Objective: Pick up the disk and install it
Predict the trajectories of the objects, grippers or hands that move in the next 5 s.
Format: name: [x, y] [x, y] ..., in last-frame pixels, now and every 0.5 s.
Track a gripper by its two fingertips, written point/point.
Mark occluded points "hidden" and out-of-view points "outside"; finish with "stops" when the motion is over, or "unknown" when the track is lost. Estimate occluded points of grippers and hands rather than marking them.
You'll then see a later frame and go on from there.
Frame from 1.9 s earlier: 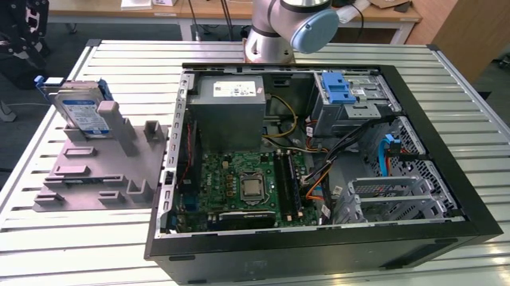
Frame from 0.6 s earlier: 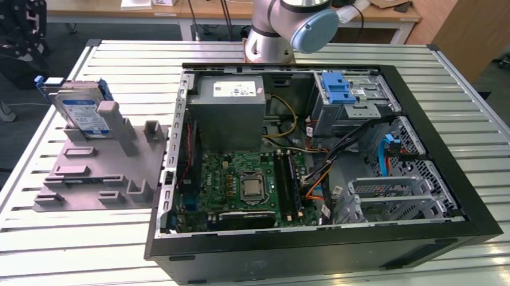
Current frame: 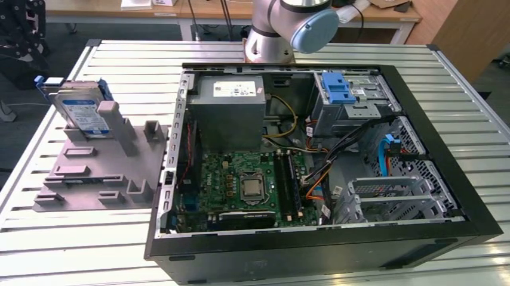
black robot gripper: [46, 71]/[47, 51] [43, 74]/[49, 55] [43, 78]/[51, 59] [44, 83]/[54, 64] [45, 86]/[56, 67] [46, 88]/[57, 69] [48, 90]/[59, 71] [49, 92]/[60, 74] [50, 94]/[61, 76] [52, 96]/[63, 77] [54, 98]/[64, 79]

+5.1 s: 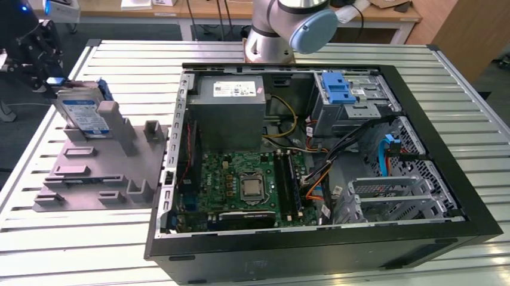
black robot gripper: [54, 98]/[65, 79] [57, 101]/[66, 82] [59, 104]/[68, 85] stops

